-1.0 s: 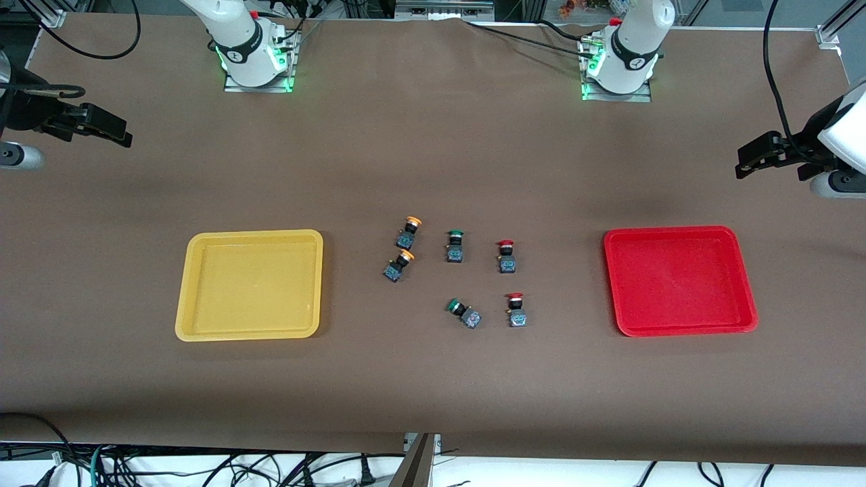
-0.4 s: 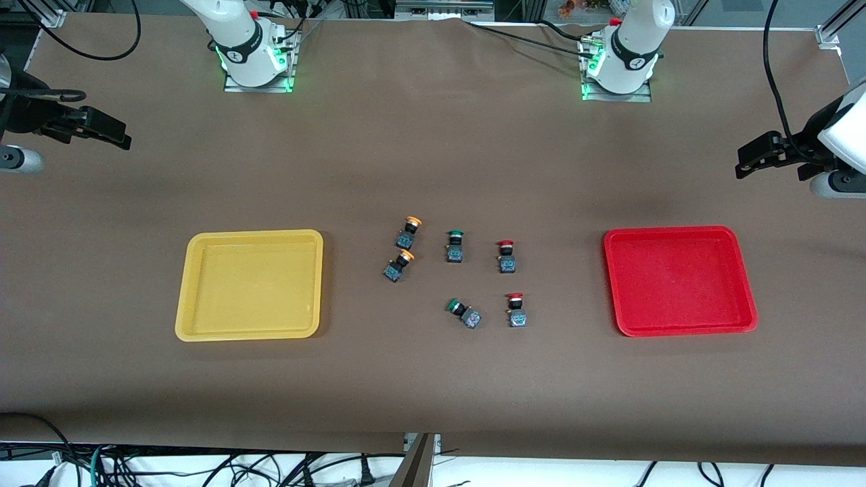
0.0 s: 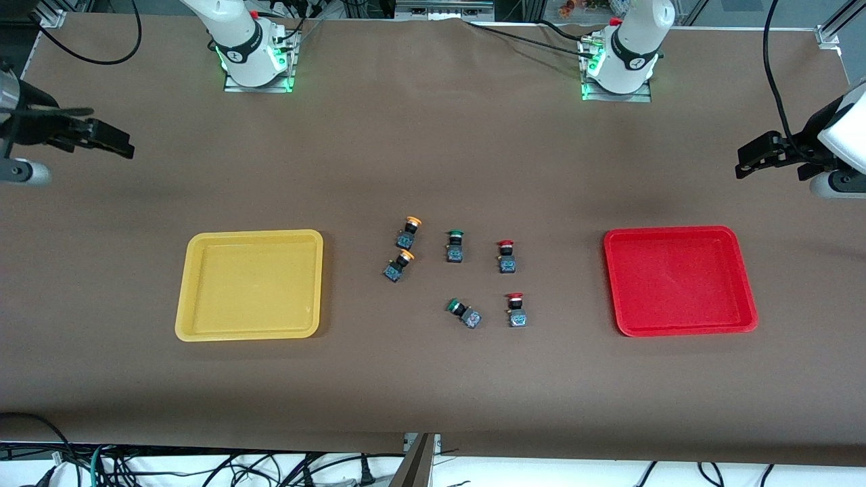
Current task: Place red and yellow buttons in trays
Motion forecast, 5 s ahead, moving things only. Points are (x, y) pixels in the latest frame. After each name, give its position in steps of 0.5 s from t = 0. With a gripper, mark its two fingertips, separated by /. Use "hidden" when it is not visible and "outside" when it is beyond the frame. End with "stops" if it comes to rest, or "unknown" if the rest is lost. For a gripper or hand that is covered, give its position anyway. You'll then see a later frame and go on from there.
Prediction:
yellow-capped push button: (398, 265) (398, 265) (398, 265) (398, 265) (398, 265) (345, 273) (262, 280) (235, 278) stops
robot's left gripper: (739, 173)/(797, 174) (738, 173)/(796, 174) (738, 173)/(796, 174) (738, 173)/(796, 174) (692, 188)/(744, 193) (564, 269)/(604, 273) (500, 260)/(536, 264) (493, 259)/(525, 263) (505, 256)/(521, 258) (638, 256)/(655, 261) (647, 265)/(664, 272)
robot's right gripper: (76, 147)/(129, 153) (156, 216)/(203, 222) (309, 267)/(341, 287) (367, 265)/(397, 284) (384, 264)/(405, 277) (348, 279)/(362, 286) (247, 289)/(263, 292) (221, 282)/(236, 285) (212, 284)/(241, 289) (291, 264)/(327, 277) (373, 245)/(406, 260)

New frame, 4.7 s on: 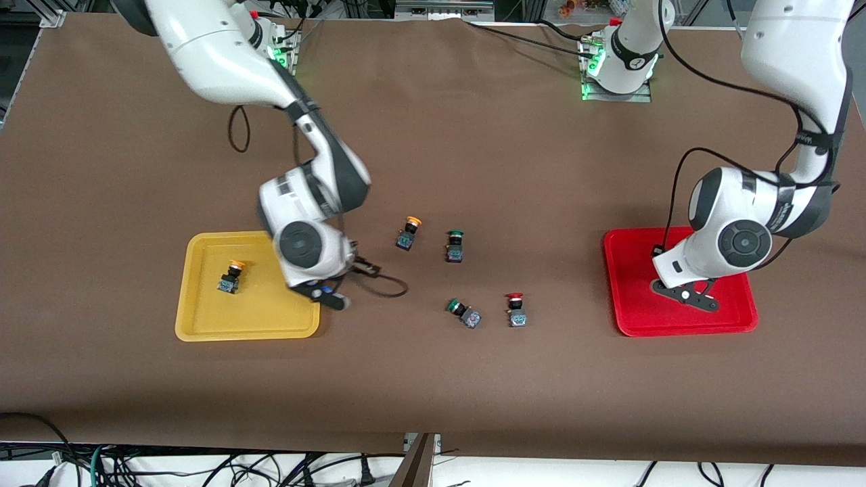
yellow-capped push button: (407, 233) hidden hidden hidden (301, 269) (280, 275) stops
red-capped push button: (517, 310) (517, 310) (517, 310) (517, 310) hidden hidden hidden hidden hidden (678, 299) (678, 299)
robot's left gripper: (663, 263)/(680, 269) (644, 264)/(664, 272) (610, 273)/(650, 288) (522, 300)/(560, 307) (496, 304)/(531, 310) (508, 310)/(524, 312) (554, 303)/(572, 305) (681, 292)/(700, 298) (670, 294)/(693, 306) (708, 242)/(759, 265) (743, 177)/(801, 195)
robot's right gripper: (335, 255)/(369, 269) (384, 242)/(417, 256) (397, 237)/(418, 245) (372, 256)/(386, 262) (274, 282)/(289, 286) (264, 278)/(285, 284) (213, 274)/(253, 279) (125, 230)/(173, 231) (87, 153)/(141, 154) (70, 149)/(127, 149) (68, 150)/(125, 150)

